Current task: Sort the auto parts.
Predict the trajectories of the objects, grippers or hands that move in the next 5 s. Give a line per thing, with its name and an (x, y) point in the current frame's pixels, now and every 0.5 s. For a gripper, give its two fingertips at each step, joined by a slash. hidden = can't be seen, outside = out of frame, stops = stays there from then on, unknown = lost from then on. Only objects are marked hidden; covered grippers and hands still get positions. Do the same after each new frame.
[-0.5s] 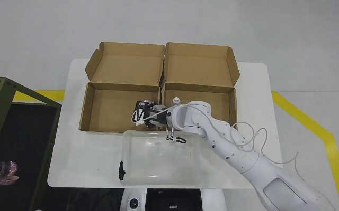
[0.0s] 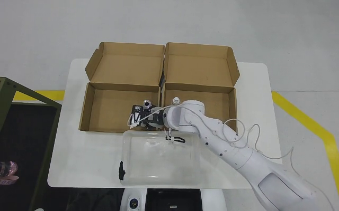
robot's right gripper: (138, 124)/(140, 110) (139, 124)/(141, 111) (140, 124)/(142, 110) (140, 125)/(142, 109) (136, 123)/(138, 105) (139, 125)/(143, 102) (158, 129)/(165, 101) (190, 121)/(204, 97) (213, 126)/(238, 99) (226, 133)/(259, 107) (234, 132)/(266, 109)

